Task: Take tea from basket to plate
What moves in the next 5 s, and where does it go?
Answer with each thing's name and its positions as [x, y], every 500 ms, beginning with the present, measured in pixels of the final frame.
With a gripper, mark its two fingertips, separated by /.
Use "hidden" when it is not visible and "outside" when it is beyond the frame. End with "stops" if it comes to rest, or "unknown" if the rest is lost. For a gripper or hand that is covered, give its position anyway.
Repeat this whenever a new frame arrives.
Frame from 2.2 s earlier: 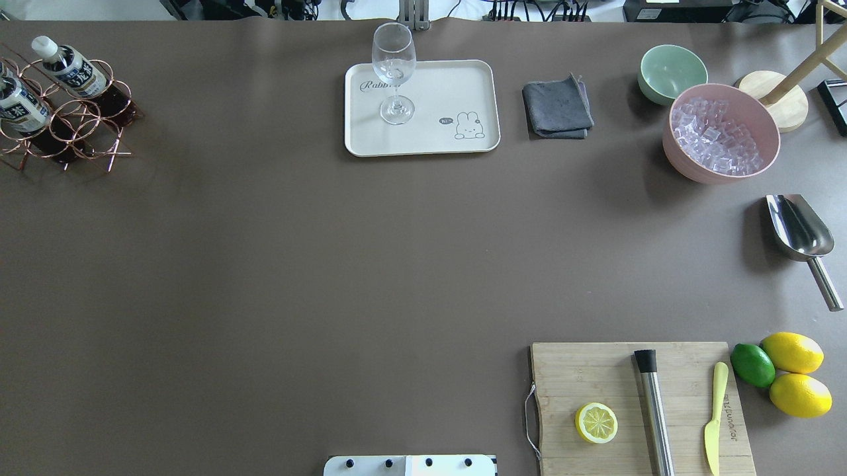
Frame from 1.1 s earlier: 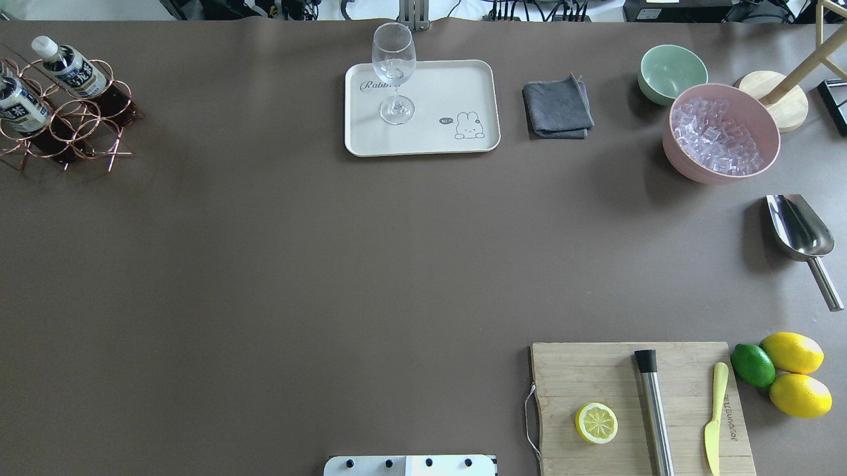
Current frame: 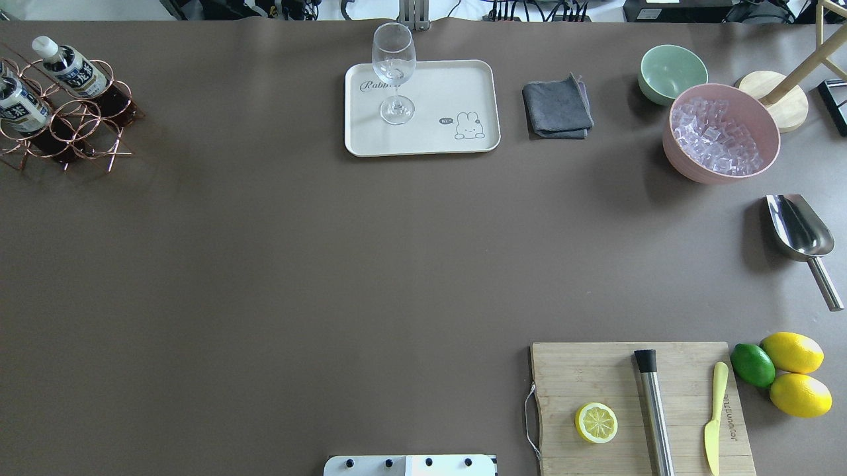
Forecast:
copper wire basket: [53, 108] [53, 108] [53, 108] [53, 110] [57, 131] [61, 151] [128, 166] [197, 184] [273, 212] [349, 240] [371, 246]
tea bottle with white cap: [86, 81] [86, 81] [86, 81] [87, 84] [99, 99] [111, 114] [188, 130] [264, 148] [334, 176] [405, 203] [426, 209]
tea bottle with white cap: [29, 114] [29, 114] [29, 114] [29, 117] [28, 137] [28, 157] [109, 180] [191, 203] [269, 231] [348, 260] [371, 266]
tea bottle with white cap: hidden hidden hidden hidden hidden [9, 111] [80, 125] [151, 143] [223, 175] [295, 208] [316, 216]
robot's left gripper: outside outside outside outside outside outside [13, 39]/[9, 58] [164, 94]/[161, 112] [267, 154]/[266, 171] [323, 174]/[324, 191] [348, 171]/[348, 188]
robot's right gripper: outside outside outside outside outside outside outside outside outside outside [784, 159]/[832, 153]

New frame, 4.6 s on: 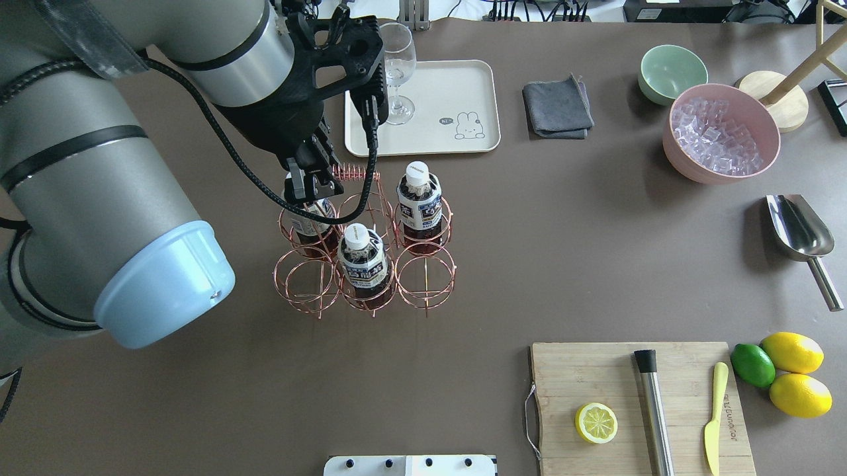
copper wire basket: [365, 246] [372, 246] [379, 247] [386, 248] [393, 249] [381, 255] [389, 247] [386, 252] [387, 251] [389, 251] [394, 247]
tea bottle with white cap: [421, 209] [427, 209] [433, 210] [440, 212] [446, 215] [435, 222] [441, 214] [437, 218] [439, 218] [440, 214] [448, 180]
tea bottle with white cap: [365, 266] [372, 266] [379, 266] [386, 267] [393, 270] [383, 275] [388, 268] [386, 272] [387, 271] [389, 270] [393, 267]
tea bottle with white cap: [311, 216] [318, 217] [324, 218] [331, 220] [337, 222] [327, 227] [333, 222] stops
robot's left gripper: [330, 175]/[331, 192] [350, 170]/[351, 187] [354, 171]/[355, 188] [367, 179]/[368, 195] stops
robot's right gripper: outside [763, 151]/[811, 143] [680, 138]/[723, 123] [591, 157]/[626, 135] [503, 153]/[539, 125] [446, 163]/[484, 129] [426, 190]/[465, 154] [419, 202]/[457, 166] [412, 198]/[446, 165] [416, 176]/[430, 162] [417, 130]/[433, 117]

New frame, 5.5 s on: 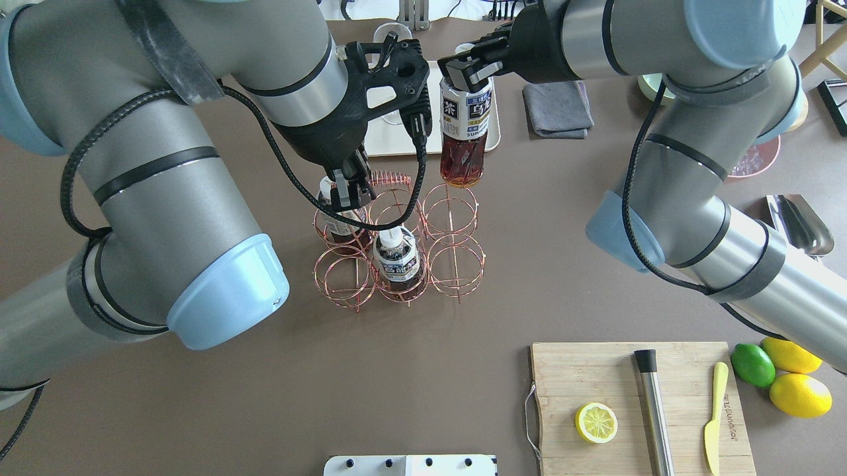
copper wire basket: [398, 241] [398, 241] [377, 220] [344, 195] [265, 163] [137, 135] [85, 133] [69, 128] [58, 120] [56, 112] [51, 117]
tea bottle with white cap: [464, 119] [485, 96] [497, 67] [494, 53] [470, 65] [458, 73] stops
tea bottle with white cap: [398, 260] [398, 260] [377, 240] [345, 216] [264, 183] [128, 151] [66, 146] [45, 139] [32, 129] [31, 120] [26, 124]
tea bottle with white cap: [340, 216] [340, 216] [320, 198] [287, 175] [207, 138] [78, 98] [24, 96] [13, 97] [7, 93] [7, 88] [6, 95]
robot's left gripper: [365, 183]/[366, 199] [364, 181]/[366, 197] [352, 161]/[354, 177] [289, 108]/[291, 125] [171, 52]/[172, 69] [26, 17]/[24, 34] outside outside stops
robot's right gripper: [446, 61]/[463, 48] [500, 8]/outside outside [474, 5]/outside [453, 12]/[469, 3] [445, 28]/[461, 20] [442, 33]/[459, 24] [430, 40]/[472, 17] [462, 13]/outside [562, 50]/[612, 37] [709, 133]/[762, 127]

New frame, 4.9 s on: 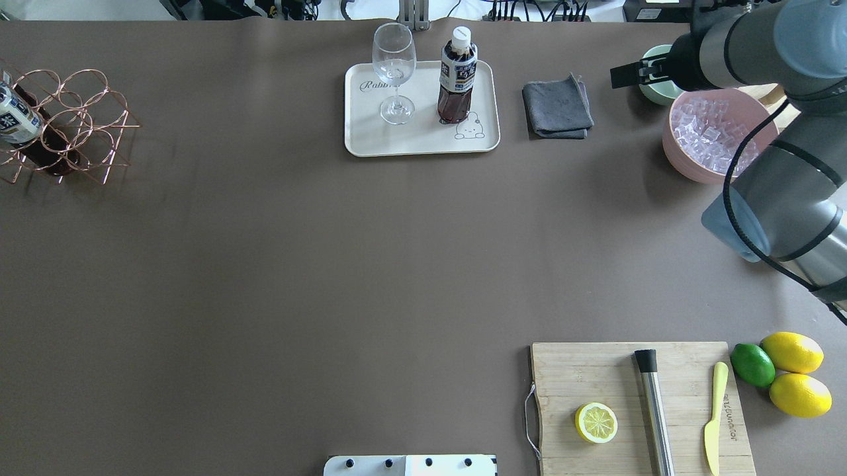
robot's right gripper: [664, 109]/[717, 101] [817, 179]/outside outside outside outside outside outside stops

